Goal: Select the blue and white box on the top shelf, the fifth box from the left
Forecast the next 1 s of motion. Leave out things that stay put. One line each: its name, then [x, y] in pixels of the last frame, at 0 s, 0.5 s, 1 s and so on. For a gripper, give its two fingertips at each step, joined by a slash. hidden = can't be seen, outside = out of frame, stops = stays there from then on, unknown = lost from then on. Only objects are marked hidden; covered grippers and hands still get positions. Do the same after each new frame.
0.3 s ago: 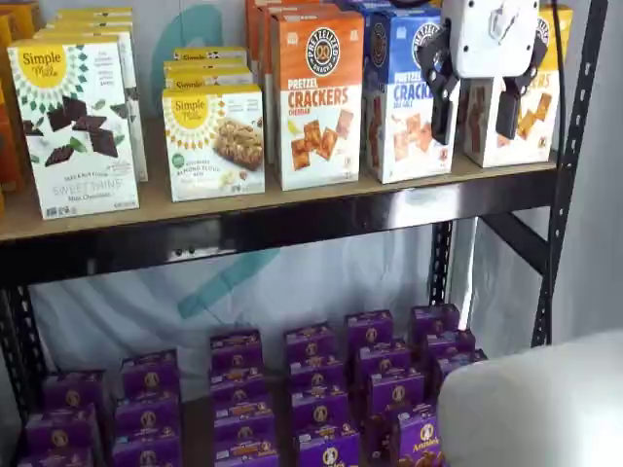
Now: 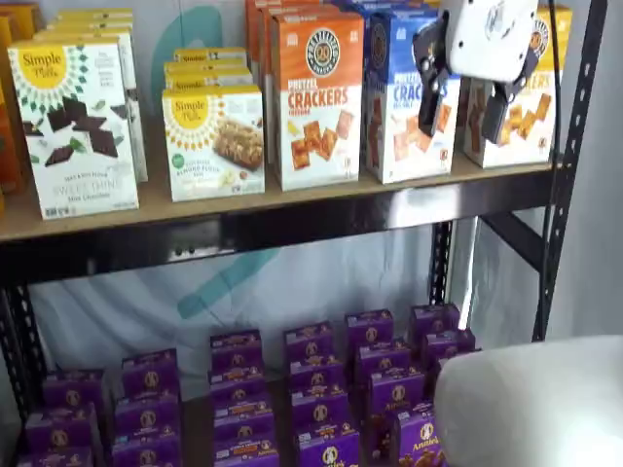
robot gripper: [426, 134]/[492, 142] [422, 138]/[484, 138] [414, 106]/[473, 102]

